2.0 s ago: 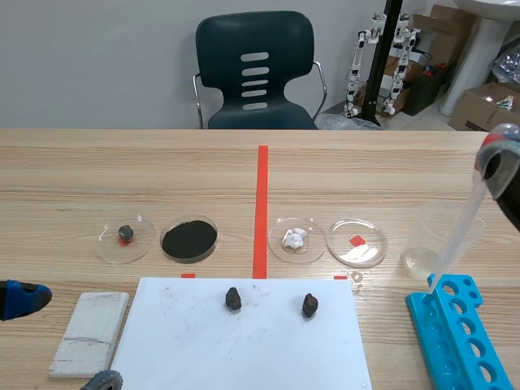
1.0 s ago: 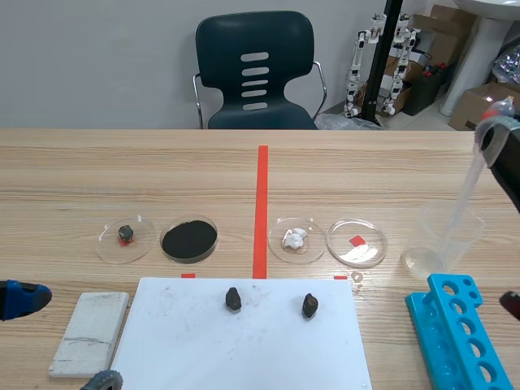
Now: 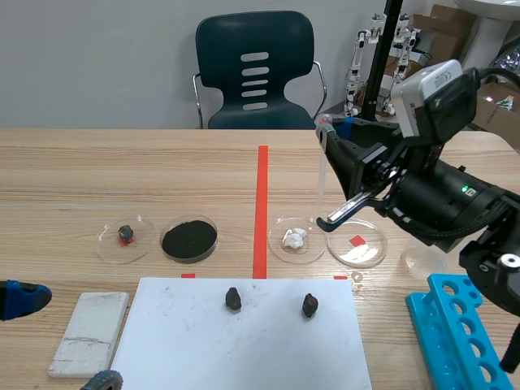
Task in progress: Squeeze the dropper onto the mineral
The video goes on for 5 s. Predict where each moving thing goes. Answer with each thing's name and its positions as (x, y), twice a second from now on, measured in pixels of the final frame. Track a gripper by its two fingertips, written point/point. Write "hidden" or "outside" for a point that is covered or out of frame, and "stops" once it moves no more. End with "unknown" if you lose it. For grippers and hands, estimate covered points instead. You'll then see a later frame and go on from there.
clear plastic dropper with red tape: (322, 163) (309, 172) (296, 180) (296, 190) stops
robot's right gripper: (330, 126)/(334, 124) (317, 141)/(320, 138) (302, 145)/(306, 142) (302, 154)/(306, 152) stops

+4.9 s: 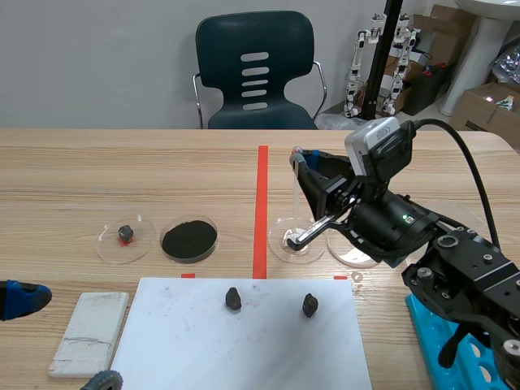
clear plastic dropper with red tape: (296, 189) (296, 189) (296, 189) (296, 190) (306, 184) (356, 170) (406, 200) (421, 239) stops
robot's right gripper: (303, 154)/(305, 153) (303, 154)/(305, 153) (303, 154)/(305, 153) (303, 155)/(305, 155) (304, 154)/(305, 153) (371, 105)/(372, 104) (426, 160)/(428, 159) (448, 205)/(450, 202) (449, 200)/(450, 198) (453, 194)/(454, 192) (450, 198)/(452, 196)

